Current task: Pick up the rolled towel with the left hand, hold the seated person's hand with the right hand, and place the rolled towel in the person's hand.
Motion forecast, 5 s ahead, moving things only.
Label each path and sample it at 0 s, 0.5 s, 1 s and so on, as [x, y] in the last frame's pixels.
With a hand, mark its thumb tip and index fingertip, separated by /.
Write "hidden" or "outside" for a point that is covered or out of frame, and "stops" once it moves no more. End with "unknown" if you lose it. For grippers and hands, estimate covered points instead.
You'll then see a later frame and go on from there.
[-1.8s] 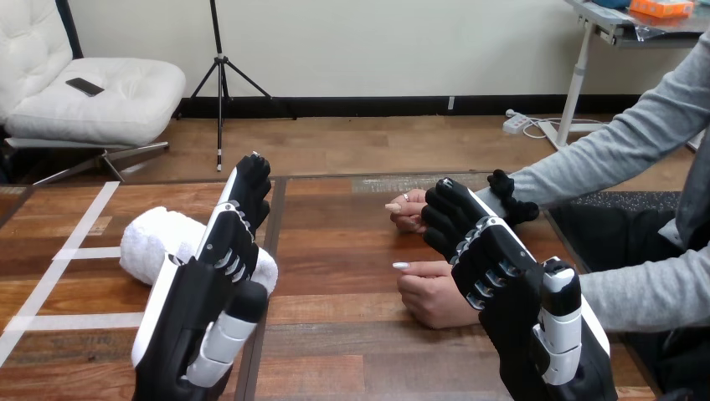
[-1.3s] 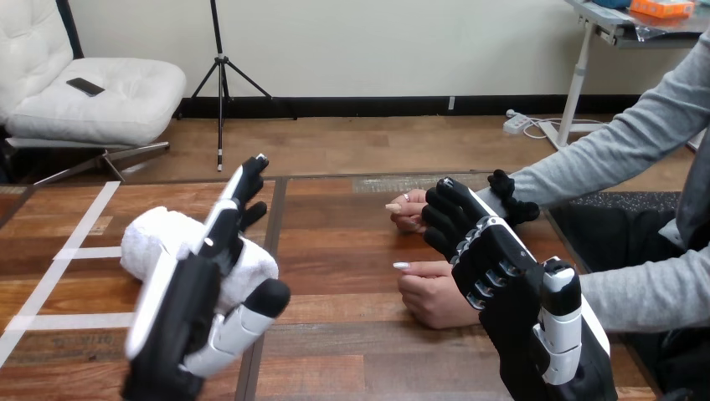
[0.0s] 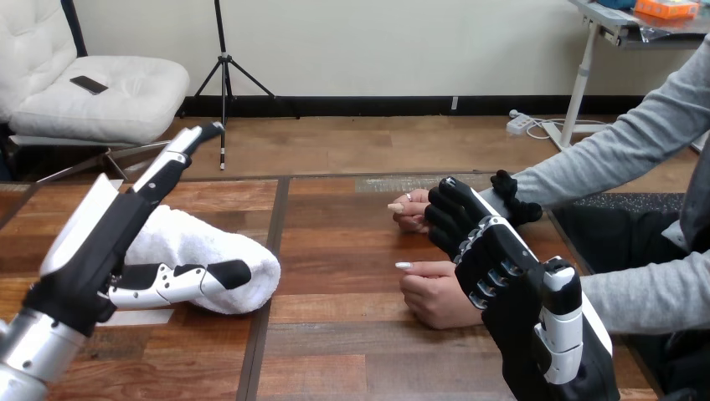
left robot hand: [248, 270]/[222, 127] [248, 274]/[239, 138] [248, 285]/[255, 153] [248, 312]/[275, 186] [227, 347]/[280, 230] [207, 348]/[268, 239] [202, 339]/[268, 233] [201, 326]/[267, 220] [195, 312]/[256, 208] [197, 311]/[247, 211] [199, 310]/[238, 214]

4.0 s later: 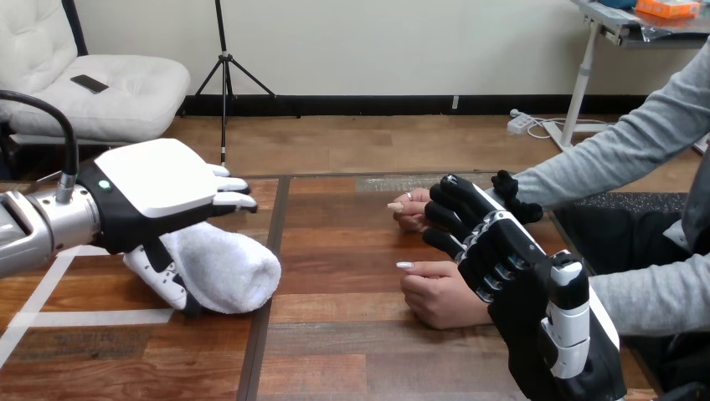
left robot hand: [195, 312]/[256, 208] [197, 311]/[247, 211] [199, 310]/[238, 214] [205, 310]/[234, 218] [218, 312]/[244, 223] [218, 317]/[256, 226] [204, 316]/[260, 229] [185, 310]/[260, 234] [174, 306]/[258, 238] [174, 306]/[252, 240] [177, 307]/[246, 241]
right robot hand: [566, 258]/[448, 177] [566, 258]/[449, 177] [567, 258]/[449, 177] [566, 259]/[447, 179] [565, 262]/[445, 185] [567, 260]/[446, 185] [571, 257]/[447, 180] [574, 254]/[448, 176] [577, 254]/[449, 175] [580, 256]/[450, 177] [583, 258]/[450, 179]

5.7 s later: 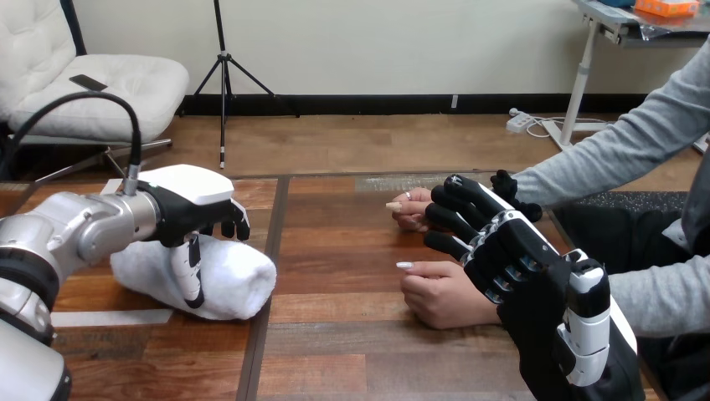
rolled white towel: [194, 273] [192, 273] [191, 274] [191, 274] [193, 271] [195, 268] [194, 270] [191, 274] [186, 278] [183, 282] [179, 288]
left robot hand: [196, 305]/[244, 237] [199, 303]/[242, 235] [201, 302]/[241, 233] [199, 307]/[244, 230] [201, 310]/[246, 229] [204, 312]/[248, 229] [207, 323]/[250, 235] [201, 327]/[244, 241] [196, 321]/[241, 244] [192, 323]/[238, 247] [189, 325]/[231, 251]

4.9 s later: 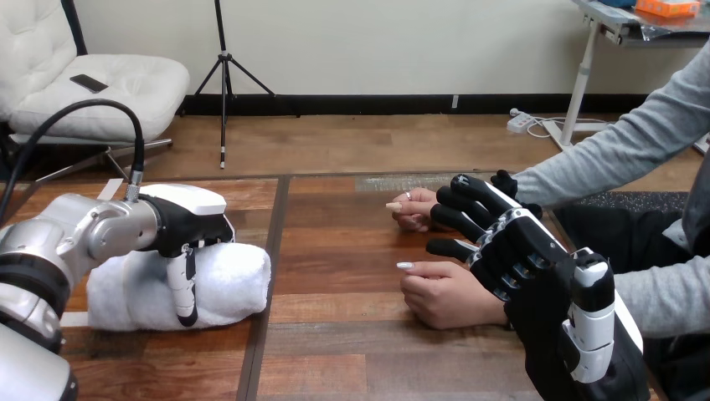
rolled white towel: [179, 287] [179, 292] [179, 296] [184, 298] [194, 295] [203, 292] [219, 287] [241, 278] [265, 264] [281, 251] [291, 238]
left robot hand: [189, 325]/[231, 250] [192, 327]/[232, 252] [196, 330]/[233, 254] [203, 330]/[236, 252] [215, 326]/[242, 246] [226, 322]/[248, 241] [243, 313]/[259, 231] [264, 301]/[273, 217] [289, 286]/[288, 199] [305, 272]/[289, 183] [315, 259]/[280, 170]
right robot hand: [589, 255]/[457, 178] [588, 254]/[458, 178] [587, 254]/[458, 177] [587, 254]/[458, 176] [586, 254]/[458, 177] [586, 255]/[458, 177] [584, 255]/[459, 178] [578, 261]/[459, 180] [559, 270]/[453, 188] [543, 268]/[448, 190] [534, 258]/[447, 186]

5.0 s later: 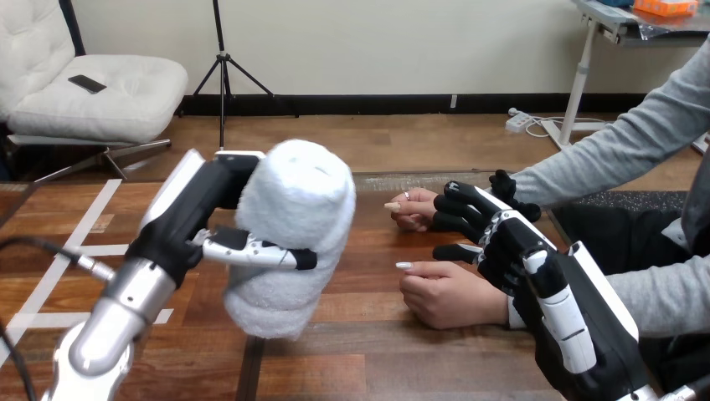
rolled white towel: [291, 238] [278, 251] [266, 264] [257, 274] [259, 270] [262, 276] [260, 278] [262, 278] [266, 278] [273, 275] [281, 273]
left robot hand: [315, 259]/[280, 170] [306, 269]/[259, 182] [298, 280]/[238, 194] [291, 287]/[222, 203] [294, 285]/[222, 199] [297, 290]/[225, 204] [296, 295]/[222, 206] [298, 295]/[224, 206] [301, 294]/[227, 205] [309, 292]/[234, 202] [316, 290]/[241, 198]
right robot hand: [534, 258]/[447, 186] [536, 261]/[448, 191] [539, 264]/[449, 196] [538, 268]/[449, 200] [522, 275]/[447, 205] [495, 273]/[451, 199] [479, 286]/[457, 204] [479, 296]/[467, 219] [479, 304]/[476, 232] [484, 300]/[482, 233] [488, 297]/[488, 234]

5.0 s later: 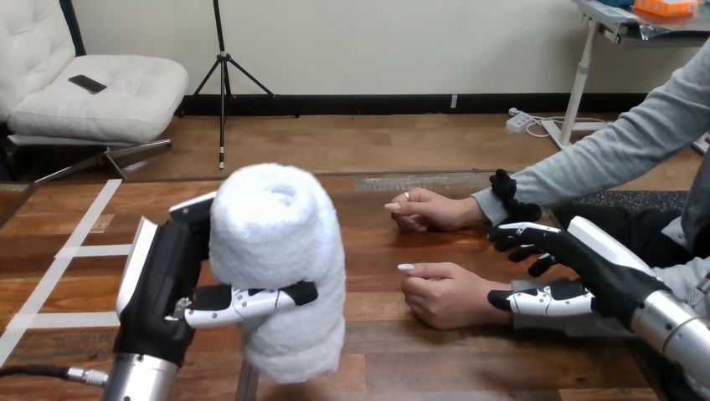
left robot hand: [316, 290]/[241, 198] [318, 289]/[238, 194] [318, 299]/[240, 202] [321, 302]/[244, 203] [321, 302]/[243, 203] [320, 303]/[242, 203] [319, 305]/[241, 203] [320, 307]/[240, 200] [314, 303]/[233, 195] [312, 301]/[229, 192] [313, 301]/[229, 191]
right robot hand: [488, 297]/[488, 234] [493, 301]/[494, 238] [494, 309]/[494, 249] [491, 318]/[487, 248] [490, 323]/[486, 248] [493, 332]/[483, 255] [497, 343]/[480, 264] [500, 347]/[480, 269] stops

